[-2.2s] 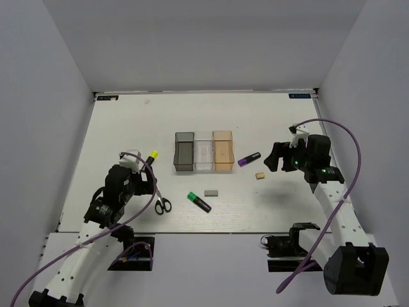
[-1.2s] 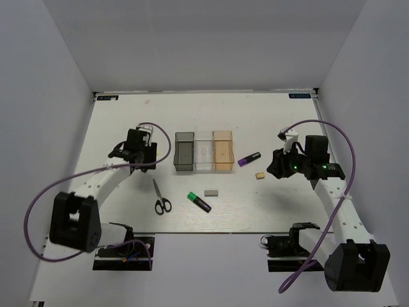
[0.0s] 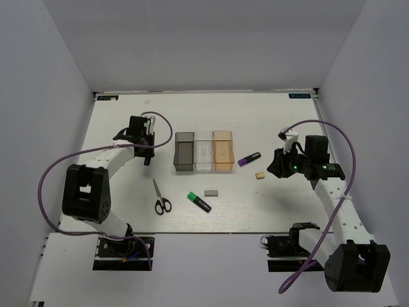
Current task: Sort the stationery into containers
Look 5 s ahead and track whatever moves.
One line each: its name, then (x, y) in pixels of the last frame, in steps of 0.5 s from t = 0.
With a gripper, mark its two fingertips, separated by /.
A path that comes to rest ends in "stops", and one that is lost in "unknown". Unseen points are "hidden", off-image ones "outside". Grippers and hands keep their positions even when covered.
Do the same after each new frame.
yellow-capped highlighter: (150, 153) (178, 144) (186, 147) (186, 153) stops
green-capped highlighter: (199, 202) (199, 202) (199, 202) (199, 202) (199, 202) (199, 202) (200, 203) (189, 176) (178, 149) (183, 148) (181, 152)
robot's left gripper: (148, 154)/(152, 154) (175, 144)/(180, 144) (181, 145)/(188, 145) (188, 150)/(188, 150) (191, 196)/(201, 191) (191, 200)/(200, 194) (194, 200)/(199, 196) (194, 178)/(200, 176) (174, 134)/(180, 133) (178, 137)/(186, 137) (181, 140)/(181, 140)

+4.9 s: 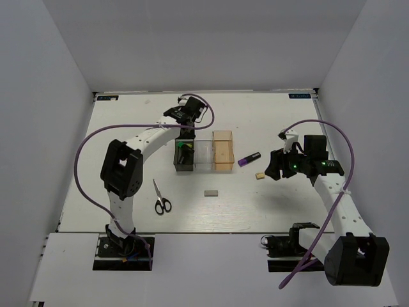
purple-capped highlighter: (249, 159) (249, 159) (248, 158) (245, 156) (246, 170) (247, 174) (239, 179) (239, 182) stops
robot's left gripper: (179, 137)/(186, 137) (157, 169)/(175, 169) (142, 187)/(161, 186) stops
robot's right gripper: (266, 172)/(277, 167) (262, 172)/(261, 159) (258, 162)/(253, 148) (255, 158)/(251, 149) (259, 174)/(258, 172) (262, 164)/(261, 161) (251, 162)/(251, 162) (248, 185)/(247, 178) (239, 189)/(249, 175) (236, 182)/(245, 176) (237, 181)/(242, 179)

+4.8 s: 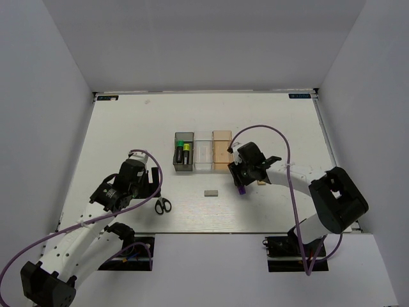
purple-capped highlighter: (239, 182) (242, 184) (225, 185) (183, 154) (187, 154) (190, 154) (190, 154) (190, 154) (190, 154) hidden (190, 154)
black-handled scissors: (161, 198) (161, 198) (161, 198) (161, 198) (161, 198) (161, 198) (161, 198) (161, 198) (161, 198) (178, 178) (196, 150)
robot's left gripper: (139, 189)/(159, 188) (139, 188)/(159, 188) (139, 188)/(159, 188) (138, 188)/(157, 187) (137, 187)/(157, 187) (149, 188)/(150, 188) (149, 200)/(156, 200) (153, 206)/(158, 206) (156, 208)/(156, 208) (171, 182)/(171, 182) (199, 155)/(199, 155)
robot's right gripper: (236, 183)/(243, 179) (237, 183)/(242, 180) (224, 188)/(227, 185) (179, 153)/(183, 150) (183, 142)/(188, 141) (178, 147)/(186, 145) (198, 149)/(200, 147) (226, 159)/(228, 158) (237, 158)/(239, 158) (249, 160)/(250, 160) (256, 159)/(264, 156)

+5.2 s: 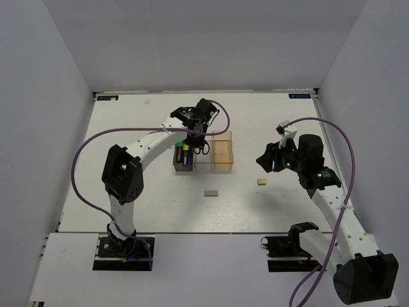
black-handled scissors: (201, 139) (203, 145) (204, 153) stops
small tan eraser: (261, 182) (261, 182) (261, 182) (261, 182) (261, 181) (261, 181) (252, 169) (235, 150) (223, 144) (224, 150) (224, 152)
robot's left gripper: (195, 147)/(195, 147) (196, 149)/(197, 150) (196, 148)/(197, 149) (188, 183)/(201, 193) (173, 202)/(186, 213) (160, 208)/(174, 217) (161, 210)/(173, 218) (166, 209)/(178, 216) (176, 202)/(188, 210) (198, 193)/(209, 200) (207, 190)/(215, 199)
robot's right gripper: (257, 159)/(266, 155) (257, 159)/(268, 155) (259, 159)/(265, 157) (258, 190)/(261, 175) (259, 187)/(260, 172) (262, 184)/(261, 172) (263, 184)/(263, 181) (235, 152)/(236, 150) (219, 148)/(226, 139) (243, 147)/(246, 145) (262, 162)/(269, 159)

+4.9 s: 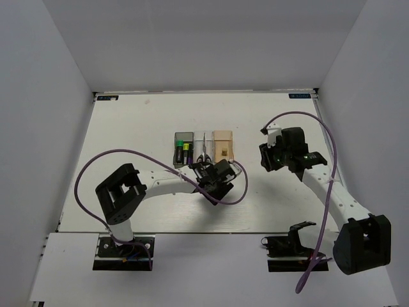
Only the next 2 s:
robot's left gripper: (208, 191)/(216, 200) (209, 190)/(212, 194) (219, 189)/(219, 190) (232, 139)/(233, 139) (219, 146)/(229, 150)
robot's right gripper: (262, 163)/(268, 160) (265, 161)/(271, 159) (268, 160)/(271, 159) (271, 161)/(272, 161) (264, 164)/(281, 158)

